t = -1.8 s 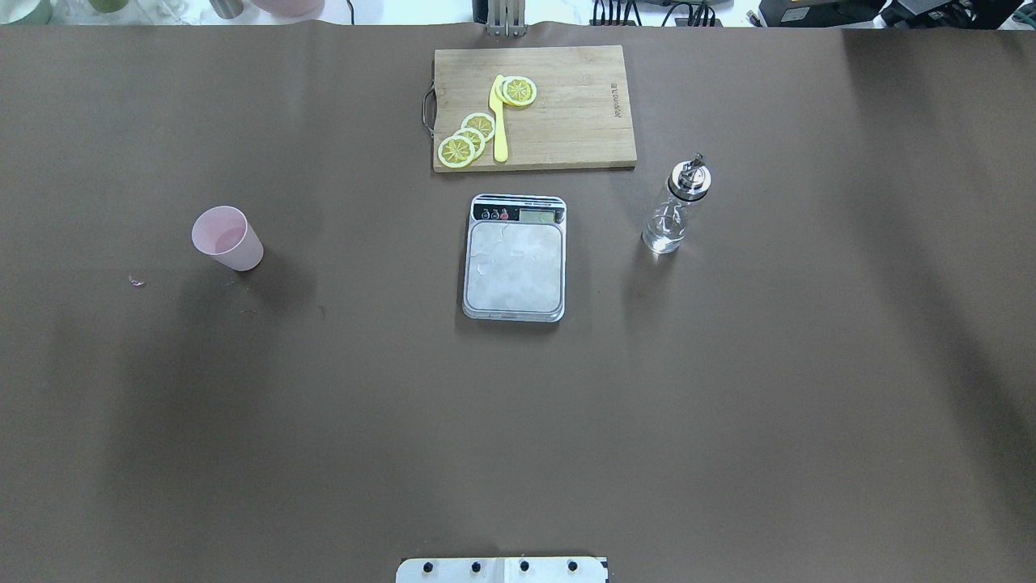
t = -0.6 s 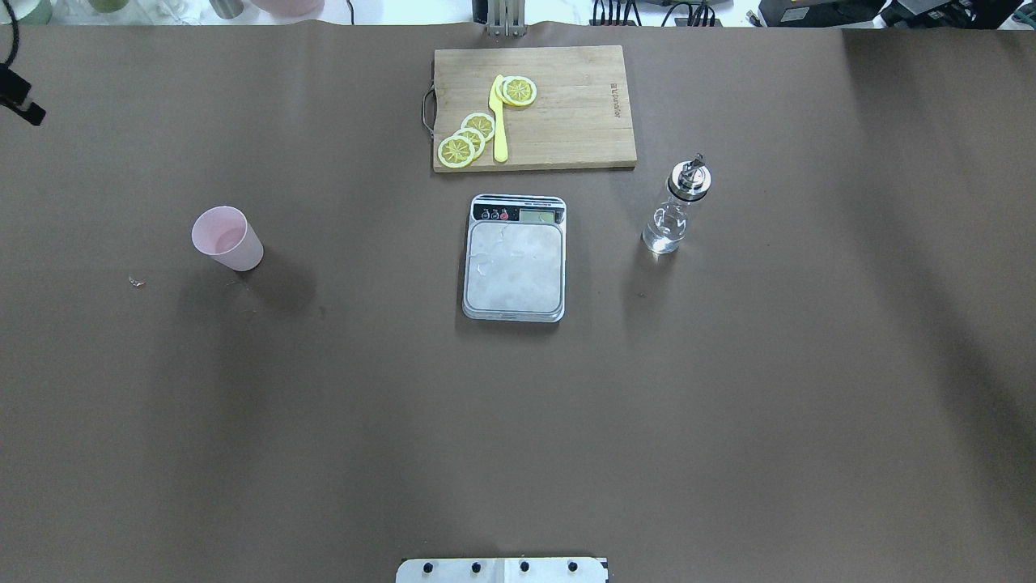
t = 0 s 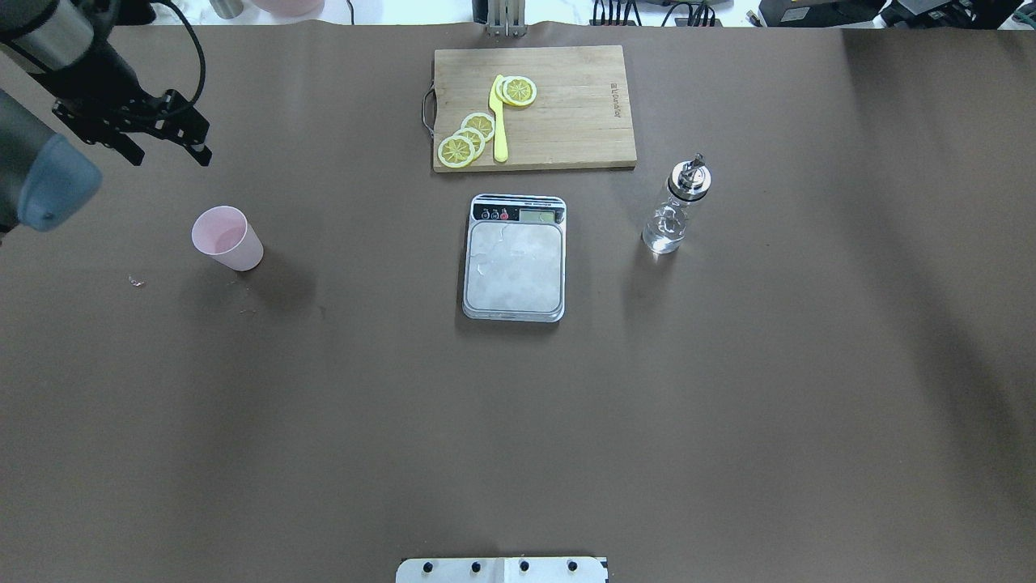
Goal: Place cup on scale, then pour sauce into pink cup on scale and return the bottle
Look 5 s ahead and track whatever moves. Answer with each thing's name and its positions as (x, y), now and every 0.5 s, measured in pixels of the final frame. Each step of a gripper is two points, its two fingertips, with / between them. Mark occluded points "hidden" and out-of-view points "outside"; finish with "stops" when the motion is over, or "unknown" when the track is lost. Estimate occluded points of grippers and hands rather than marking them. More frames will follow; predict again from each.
pink plastic cup: (228, 238) (228, 238) (228, 238) (230, 237) (232, 236) (237, 232) (279, 201) (378, 200) (458, 217) (503, 229) (517, 237)
robot's left gripper: (145, 161)/(209, 162) (147, 190)/(209, 195) (151, 206)/(203, 211) (171, 219)/(210, 223) (186, 225)/(221, 228) (208, 225)/(209, 225) (243, 199)/(244, 199) (338, 191)/(339, 191) (433, 221)/(434, 221) (474, 225)/(476, 225) (493, 235)/(495, 235)

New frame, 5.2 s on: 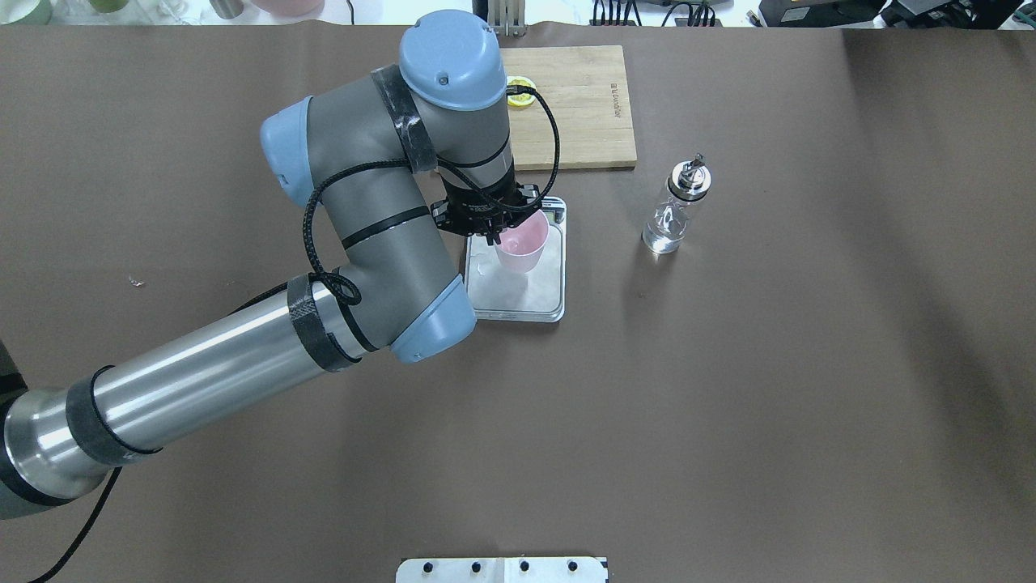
robot's left gripper: (497, 237)/(498, 236) (500, 240)/(502, 240) (476, 235)/(511, 229) (361, 186)/(434, 182) (238, 123)/(313, 127) (183, 98)/(257, 107) (167, 100)/(241, 110) (160, 97)/(235, 107) stops
robot's right gripper: outside outside outside outside (1012, 150)/outside (966, 177)/(1017, 148) (859, 193)/(905, 161) (796, 223)/(840, 186) (737, 263)/(782, 224) (704, 269)/(750, 231) (688, 264)/(733, 229)

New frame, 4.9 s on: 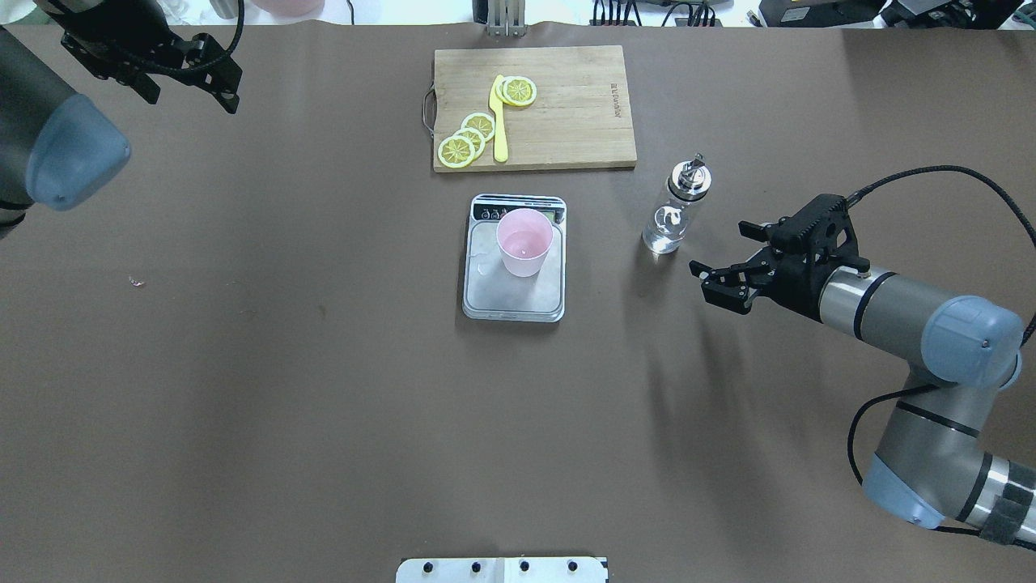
robot's right gripper: (690, 265)/(736, 228) (678, 260)/(720, 226) (677, 256)/(719, 223) (666, 242)/(708, 212) (660, 239)/(702, 209) (645, 234)/(687, 205) (648, 230)/(689, 202) (649, 229)/(688, 203) (644, 228)/(682, 202) (639, 224)/(673, 201) (639, 219)/(670, 198)

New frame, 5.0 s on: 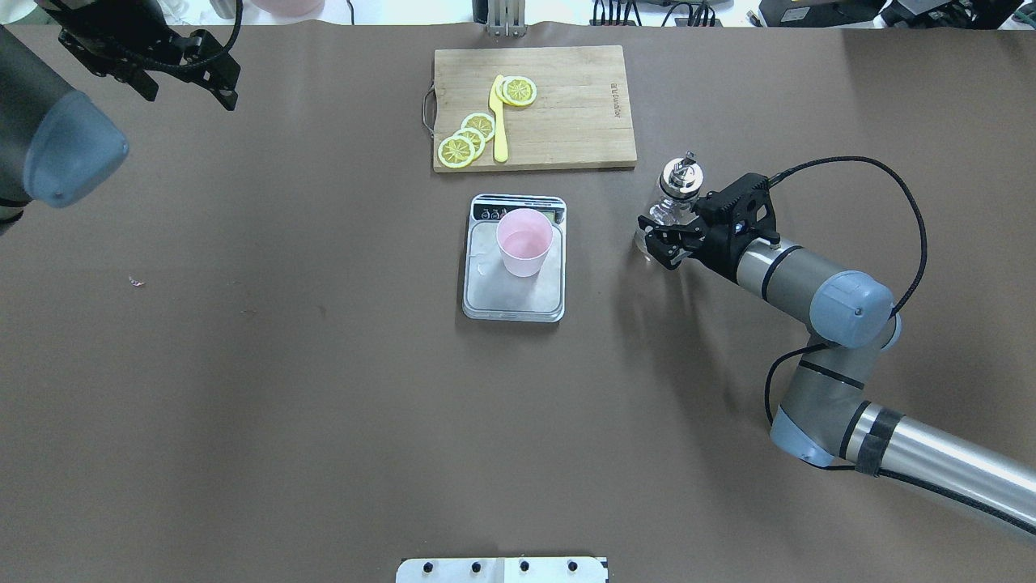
clear glass bottle with metal spout: (669, 207) (669, 199) (683, 168) (689, 168) (676, 180) (669, 191) (671, 194) (661, 189) (643, 185) stops
robot's left gripper: (157, 93)/(231, 102) (156, 92)/(230, 102) (138, 86)/(213, 97) (64, 87)/(135, 104) outside/(26, 134) outside outside outside outside outside outside
robot's right gripper: (639, 218)/(670, 197) (640, 204)/(673, 182) (661, 197)/(697, 170) (680, 206)/(715, 173) (667, 215)/(698, 178) (668, 218)/(692, 176) (671, 218)/(692, 175) (671, 211)/(689, 168) (648, 204)/(662, 161) (647, 204)/(659, 161) (657, 202)/(665, 159)

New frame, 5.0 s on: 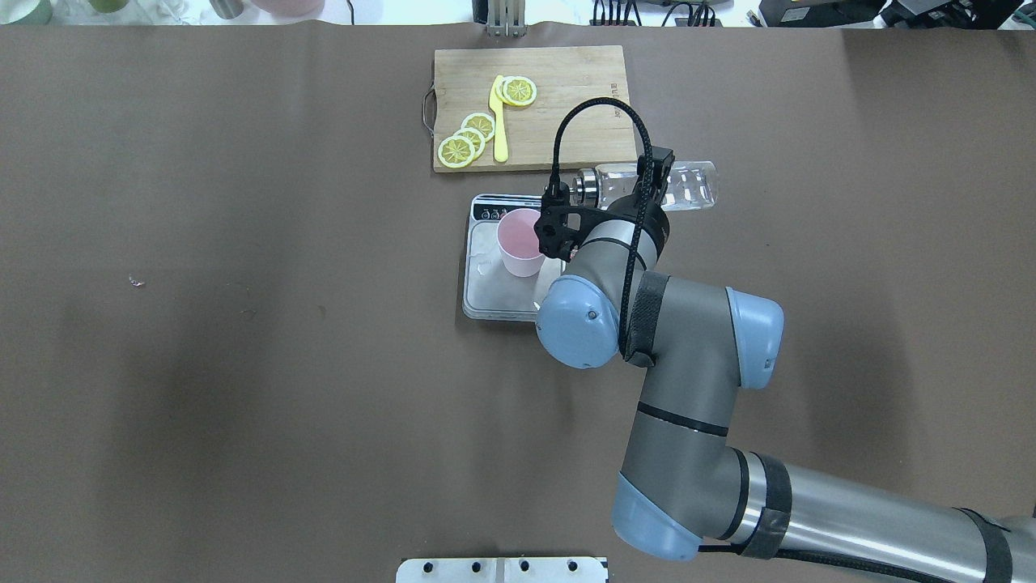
clear glass bottle with metal spout: (641, 186) (644, 185) (646, 183) (646, 181) (643, 179) (640, 177) (634, 177) (627, 180) (636, 180) (653, 184) (684, 194)
robot's right gripper: (657, 202)/(664, 159) (660, 199)/(665, 156) (665, 194)/(666, 151) (663, 191)/(663, 148) (660, 187)/(660, 144) (659, 187)/(660, 143) (643, 195)/(654, 151) (623, 202)/(647, 161) (629, 205)/(662, 168) (637, 217)/(675, 187) (663, 225)/(702, 203)

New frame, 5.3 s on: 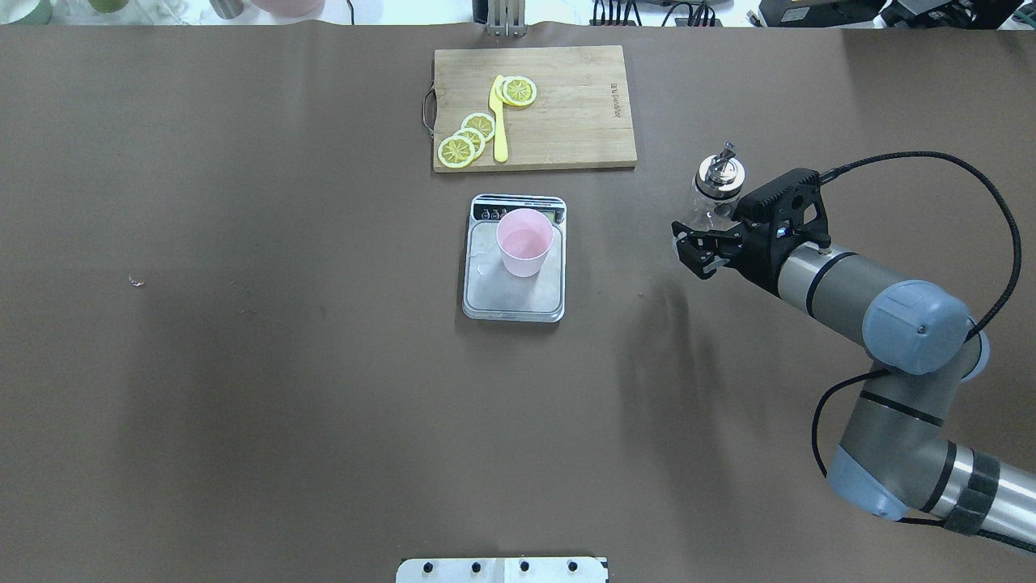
clear glass bottle with metal spout: (707, 201) (713, 205) (721, 210) (719, 217) (713, 226) (707, 237) (705, 243) (706, 247) stops
robot's right gripper: (674, 225)/(711, 205) (682, 223)/(719, 204) (690, 228)/(725, 209) (687, 233)/(721, 215) (679, 245)/(713, 226) (678, 252)/(711, 234) (676, 254)/(710, 235) (674, 255)/(723, 228) (681, 253)/(729, 226) (686, 261)/(734, 234) (677, 276)/(726, 247)

